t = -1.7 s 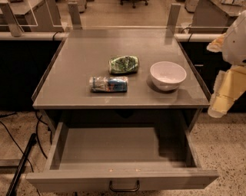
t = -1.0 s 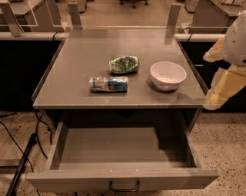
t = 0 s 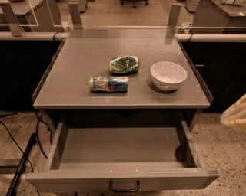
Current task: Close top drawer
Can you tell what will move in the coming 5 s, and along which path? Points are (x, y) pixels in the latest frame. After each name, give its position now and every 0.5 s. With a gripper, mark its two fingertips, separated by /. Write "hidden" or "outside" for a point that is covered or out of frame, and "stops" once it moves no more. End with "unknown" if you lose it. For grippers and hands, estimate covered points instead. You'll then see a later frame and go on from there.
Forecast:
robot gripper with yellow fingers: (222, 117)/(222, 121) (215, 136)/(215, 140) (215, 157)/(216, 161) (218, 179)/(219, 183) (219, 186)/(220, 191) (209, 188)/(209, 192) (198, 189)/(198, 193) (189, 189)/(189, 193) (181, 187)/(182, 191) (175, 183)/(175, 187) (171, 177)/(171, 182)

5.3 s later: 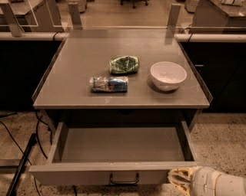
gray drawer with metal handle: (123, 149) (123, 146) (123, 142) (123, 138) (123, 135) (123, 133) (123, 130) (122, 127) stops
robot gripper with yellow fingers: (169, 174)/(169, 178) (165, 170)/(165, 174) (160, 163)/(159, 167) (155, 155)/(155, 160) (152, 151)/(152, 155) (150, 146)/(149, 150) (149, 142)/(148, 145) (147, 138)/(146, 142) (148, 140)/(148, 144) (150, 142)/(149, 146) (151, 146)/(151, 151)

